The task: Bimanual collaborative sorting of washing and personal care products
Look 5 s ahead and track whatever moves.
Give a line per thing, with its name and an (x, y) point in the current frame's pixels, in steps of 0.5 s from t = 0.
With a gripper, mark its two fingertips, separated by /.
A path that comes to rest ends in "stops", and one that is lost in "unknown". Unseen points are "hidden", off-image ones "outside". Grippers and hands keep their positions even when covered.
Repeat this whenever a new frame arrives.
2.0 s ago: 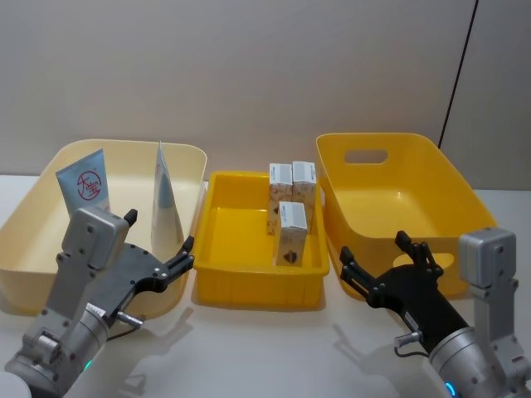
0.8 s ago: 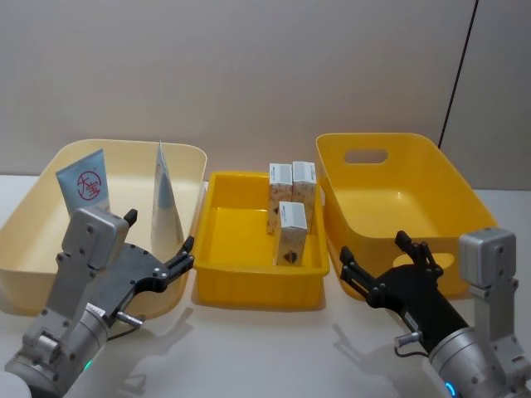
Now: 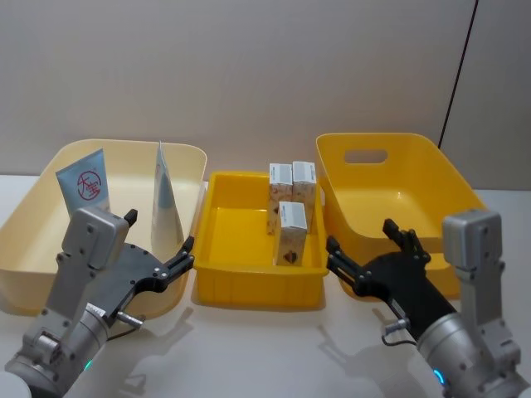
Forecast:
small white patterned carton: (290, 235) (290, 235) (290, 235) (290, 235) (290, 235) (290, 235) (290, 235) (290, 234) (288, 234) (286, 233) (309, 207)
robot's right gripper: (334, 243)/(389, 226) (302, 232)/(359, 215) (272, 233)/(328, 218) (258, 225)/(312, 212) (265, 223)/(319, 211) (270, 224)/(324, 214) (255, 223)/(308, 214) (257, 227)/(308, 218) (263, 226)/(302, 219) (273, 225)/(294, 221) (274, 213)/(295, 209)

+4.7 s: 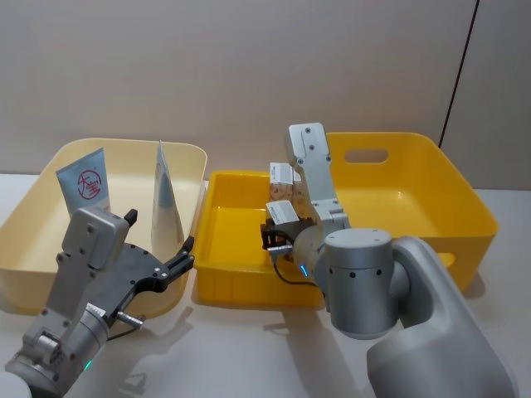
small white patterned carton: (285, 233) (325, 190) (364, 147) (408, 115) (460, 127) (462, 130) (423, 137) (391, 217) (392, 222) stops
robot's left gripper: (134, 208)/(189, 236) (134, 208)/(189, 236) (134, 208)/(189, 236) (134, 208)/(189, 236) (134, 208)/(189, 236) (134, 208)/(189, 236) (134, 208)/(189, 236) (134, 208)/(189, 236) (132, 204)/(187, 231) (126, 184)/(179, 206) (131, 176)/(181, 196)
robot's right gripper: (273, 225)/(294, 221) (277, 196)/(299, 193) (322, 130)/(345, 130) (409, 90)/(433, 94) (461, 111)/(484, 115) (462, 110)/(485, 114) (421, 96)/(449, 102) (394, 91)/(447, 101) (389, 90)/(444, 100) stops

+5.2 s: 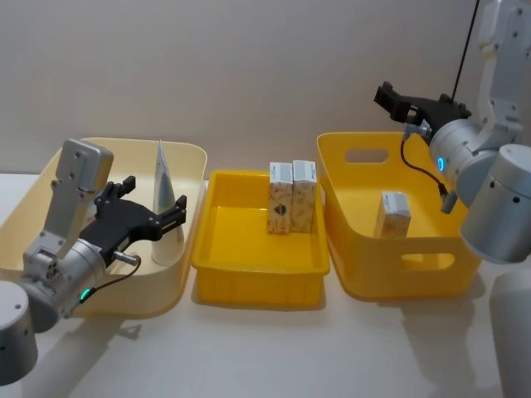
blue and white tube: (167, 209) (167, 209) (168, 206) (167, 204) (167, 203) (168, 202) (170, 201) (172, 201) (175, 194) (179, 180) (183, 153)
robot's left gripper: (133, 175)/(182, 195) (139, 171)/(186, 191) (144, 171)/(189, 191) (151, 172)/(186, 188) (161, 177)/(175, 184) (162, 178)/(174, 183) (162, 178)/(174, 183) (166, 178)/(178, 184) (171, 171)/(184, 177) (175, 159)/(188, 165) (178, 131)/(191, 137)

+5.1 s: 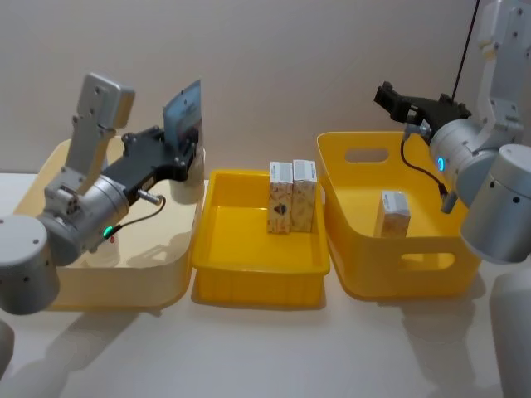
blue and white tube: (185, 144) (200, 81) (207, 57) (208, 58) (207, 64) (207, 68) stops
robot's left gripper: (179, 122)/(192, 129) (192, 63)/(204, 69) (201, 34)/(213, 41) (203, 33)/(215, 40) (202, 40)/(214, 47) (203, 45)/(214, 52) (202, 48)/(213, 55) (201, 51)/(212, 58) (204, 53)/(215, 59) stops
robot's right gripper: (387, 90)/(442, 100) (376, 84)/(431, 91) (342, 77)/(397, 76) (311, 82)/(364, 72) (283, 96)/(335, 81) (243, 114)/(290, 86) (230, 124)/(275, 90) (215, 135)/(257, 98) (207, 140)/(248, 104) (200, 132)/(242, 96) (201, 126)/(243, 92)

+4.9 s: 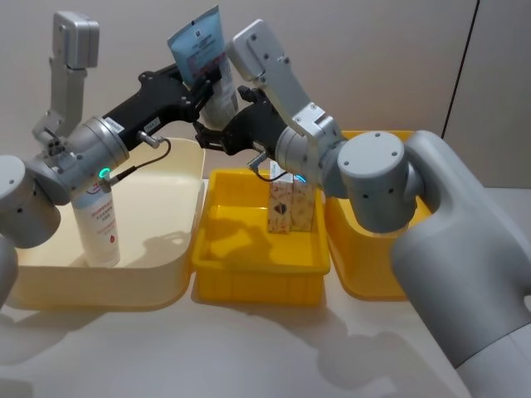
blue and white tube: (207, 70) (204, 70) (202, 70) (200, 70) (199, 70) (198, 70) (198, 70) (199, 70) (218, 70) (265, 68) (312, 67)
robot's left gripper: (203, 56)/(214, 62) (200, 57)/(211, 64) (198, 57)/(210, 63) (196, 58)/(207, 65) (194, 58)/(206, 64) (194, 58)/(205, 64) (194, 58)/(205, 64) (193, 57)/(207, 65) (184, 51)/(219, 70) (179, 49)/(222, 73) (179, 49)/(222, 73)
robot's right gripper: (200, 127)/(242, 92) (197, 128)/(240, 94) (184, 123)/(228, 90) (185, 118)/(225, 89) (189, 113)/(219, 92) (191, 112)/(218, 93) (192, 111)/(218, 93) (192, 111)/(218, 93) (192, 112)/(217, 94) (205, 97)/(231, 80) (280, 90)/(306, 73)

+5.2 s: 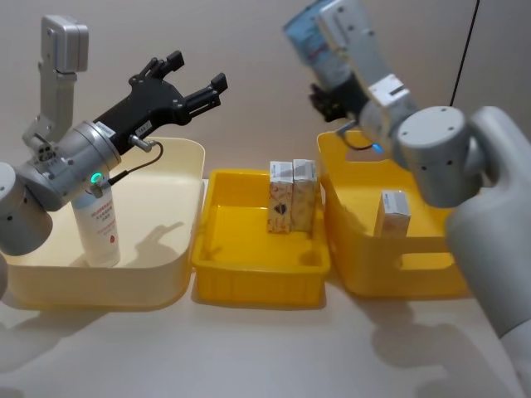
blue and white tube: (330, 66) (394, 85) (458, 103) (462, 105) (466, 108) (461, 99) (447, 95) (430, 108) (415, 126) (399, 144) (395, 158)
robot's right gripper: (313, 88)/(339, 71) (391, 81)/(420, 67) (432, 85)/(482, 70) (444, 87)/(498, 72) (446, 85)/(501, 72) (440, 62)/(496, 54) (424, 55)/(479, 48) (412, 64)/(467, 55) (402, 87)/(454, 69) (373, 119)/(417, 97) (374, 140)/(413, 117)

